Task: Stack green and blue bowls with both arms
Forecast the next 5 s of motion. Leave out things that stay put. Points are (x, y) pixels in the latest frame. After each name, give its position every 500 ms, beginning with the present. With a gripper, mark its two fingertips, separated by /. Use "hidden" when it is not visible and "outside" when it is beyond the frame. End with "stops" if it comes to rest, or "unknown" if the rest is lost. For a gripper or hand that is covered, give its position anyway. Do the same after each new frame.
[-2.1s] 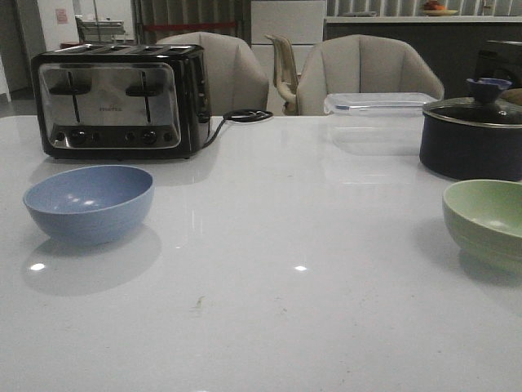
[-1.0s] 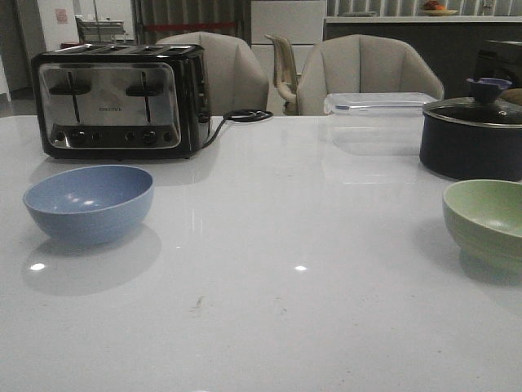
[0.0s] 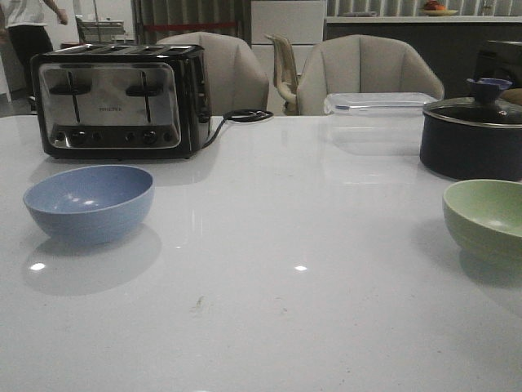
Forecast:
green bowl: (507, 225) (507, 225) (507, 225) (507, 225) (507, 225) (507, 223) (471, 211) (323, 194) (265, 252) stops
robot's right gripper: outside outside outside outside outside outside outside (357, 191)/(374, 189) (298, 242)/(327, 237) (296, 149)/(341, 143) (447, 55)/(498, 47)

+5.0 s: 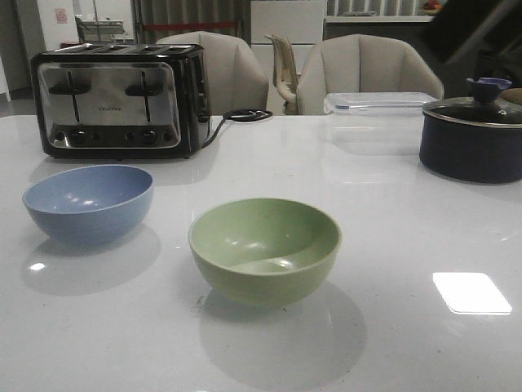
blue bowl: (89, 204) (89, 204) (89, 204) (89, 204) (89, 204) (89, 204) (89, 204) (95, 173) (156, 90) (255, 146) (262, 211)
robot's left gripper: outside outside outside outside outside (3, 187)/(57, 193) (37, 202)/(66, 205) (29, 161)/(41, 162) (112, 65)/(123, 67) (208, 132)/(219, 133) (218, 201)/(230, 203)
robot's right gripper: (435, 54)/(487, 46) outside outside stops

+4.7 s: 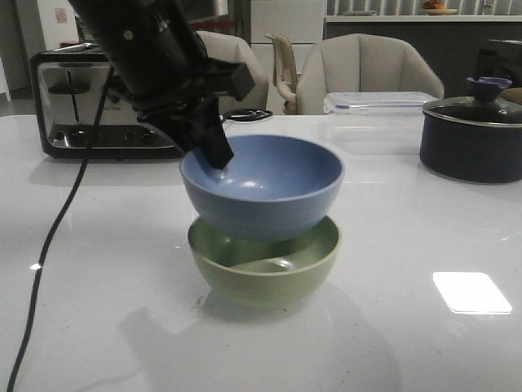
blue bowl: (262, 188) (262, 224) stops
robot's left gripper: (215, 174)/(225, 175) (212, 199)/(238, 203) (177, 90)/(217, 89) outside outside outside outside outside outside outside outside

